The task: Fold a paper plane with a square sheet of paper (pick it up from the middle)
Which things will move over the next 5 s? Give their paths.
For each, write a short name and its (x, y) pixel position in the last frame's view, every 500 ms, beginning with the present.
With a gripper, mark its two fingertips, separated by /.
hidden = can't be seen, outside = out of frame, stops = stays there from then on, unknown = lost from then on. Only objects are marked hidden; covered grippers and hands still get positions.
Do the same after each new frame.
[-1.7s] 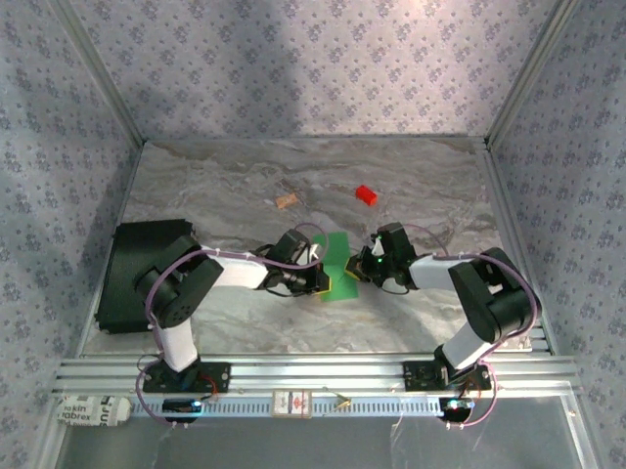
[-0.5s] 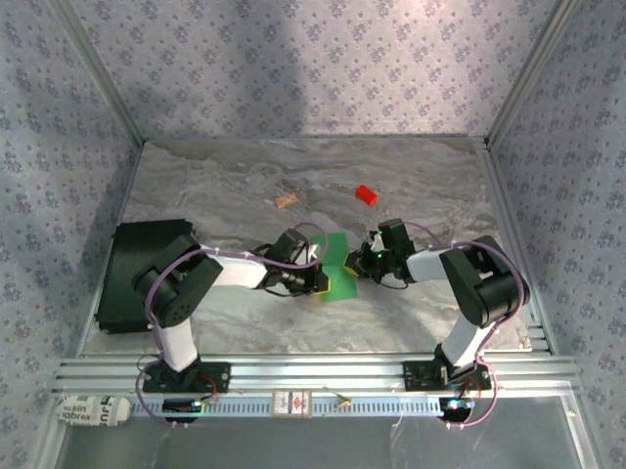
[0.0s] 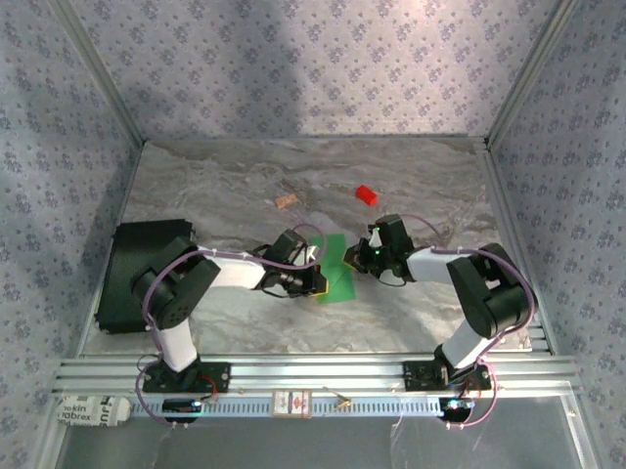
robot's left gripper: (326, 291)/(326, 291) (324, 290)/(326, 290) (337, 279)/(338, 279) (332, 286)/(333, 285) (324, 294)/(326, 293) (327, 292)/(328, 291) (320, 300)/(320, 300) (321, 294)/(321, 294) stops
robot's right gripper: (343, 260)/(344, 260) (340, 269)/(340, 269) (339, 269)/(340, 269) (339, 269)/(339, 269) (339, 269)/(340, 269) (340, 269)/(340, 269) (340, 270)/(340, 270) (341, 269)/(341, 269) (341, 269)/(341, 269) (328, 274)/(328, 274) (333, 274)/(333, 274)

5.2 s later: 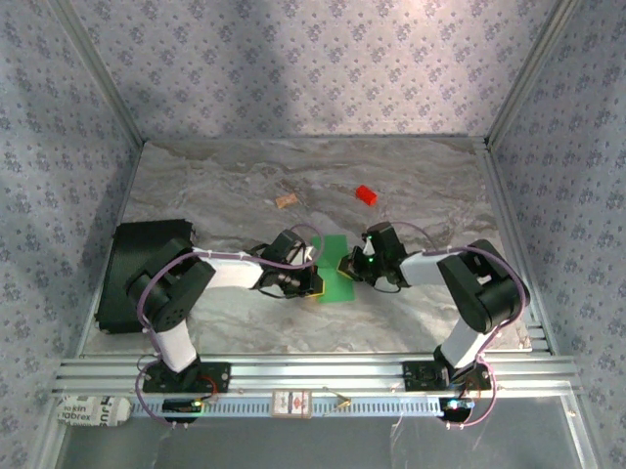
robot's left gripper: (322, 292)/(322, 292) (322, 292)/(322, 291) (326, 267)/(329, 267) (320, 279)/(322, 279) stops
robot's right gripper: (339, 269)/(339, 269) (354, 254)/(356, 255) (355, 276)/(360, 279) (346, 284)/(354, 288) (344, 286)/(353, 291) (340, 285)/(349, 290) (337, 271)/(345, 277) (340, 267)/(347, 272) (343, 269)/(347, 272) (345, 269)/(347, 271) (347, 266)/(348, 267)

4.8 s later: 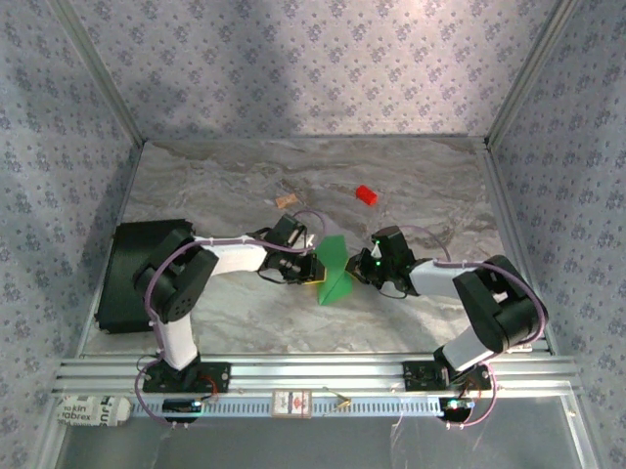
green paper sheet: (332, 269) (347, 266) (379, 264) (371, 262) (355, 267) (349, 272) stops
robot's left gripper: (320, 280)/(324, 279) (317, 271)/(323, 270) (303, 260)/(309, 259) (281, 259)/(288, 256) (262, 261)/(271, 256) (279, 263)/(285, 260) (311, 261)/(318, 258) (316, 265)/(323, 262) (318, 266)/(326, 263) (320, 271)/(328, 267) (324, 275)/(330, 272)
robot's right gripper: (346, 268)/(347, 269) (359, 267)/(359, 268) (386, 257)/(387, 257) (381, 259)/(382, 259) (332, 267)/(339, 265) (352, 264)/(367, 269) (360, 264)/(377, 269) (364, 272)/(368, 274) (358, 275)/(360, 276) stops

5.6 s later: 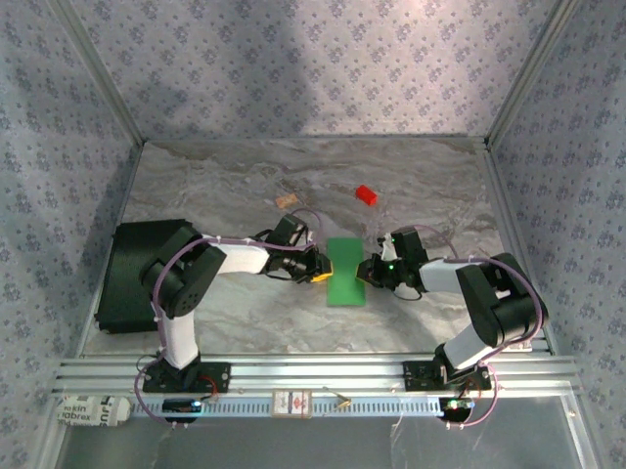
green paper sheet: (345, 272) (346, 272) (345, 271) (345, 271) (345, 272) (345, 272) (343, 271) (338, 271) (334, 270) stops
robot's left gripper: (328, 276)/(332, 273) (330, 273)/(333, 271) (328, 276)/(332, 273) (327, 276)/(333, 273) (327, 277)/(331, 275) (328, 276)/(330, 275) (326, 274)/(326, 274) (315, 274)/(315, 274) stops
robot's right gripper: (355, 275)/(357, 276) (355, 275)/(357, 276) (355, 275)/(357, 276) (355, 275)/(357, 276) (355, 275)/(356, 275) (356, 275)/(357, 275) (351, 272)/(359, 276) (326, 287)/(340, 279) (309, 307)/(320, 292) (314, 302)/(322, 291) (320, 297)/(323, 293)

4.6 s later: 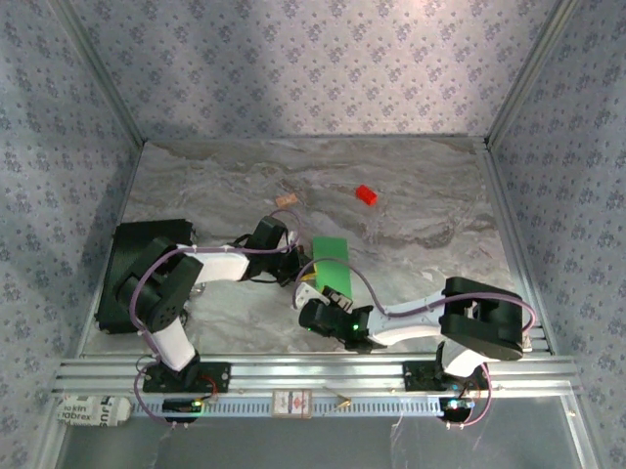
green paper sheet: (333, 270) (333, 270) (331, 269) (330, 267) (326, 272) (322, 279) stops
robot's left gripper: (316, 273)/(316, 273) (316, 273)/(316, 273) (305, 273)/(315, 266) (298, 262)/(308, 256) (301, 262)/(307, 259) (312, 257)/(313, 256) (320, 271)/(320, 271) stops
robot's right gripper: (316, 301)/(323, 291) (322, 296)/(324, 293) (324, 290)/(324, 290) (324, 284)/(325, 284) (318, 296)/(318, 296) (312, 300)/(312, 300) (314, 301)/(314, 301) (321, 295)/(322, 295) (328, 294)/(328, 294) stops

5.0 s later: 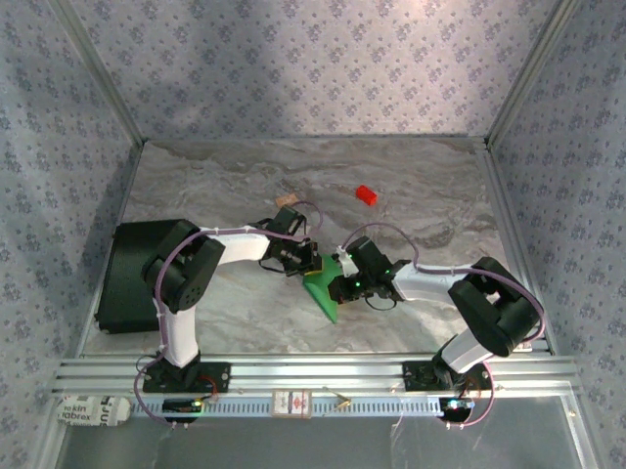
robot's left gripper: (321, 271)/(321, 271) (321, 271)/(321, 271) (321, 271)/(321, 271) (321, 271)/(321, 271) (316, 267)/(321, 265) (311, 266)/(311, 266) (322, 283)/(322, 283) (319, 289)/(319, 289) stops
robot's right gripper: (330, 293)/(330, 293) (330, 294)/(330, 294) (330, 294)/(330, 294) (330, 294)/(331, 294) (329, 294)/(330, 294) (329, 294)/(329, 294) (329, 294)/(329, 293) (329, 293)/(329, 293) (329, 293)/(329, 293) (332, 280)/(338, 280) (317, 302)/(318, 301)

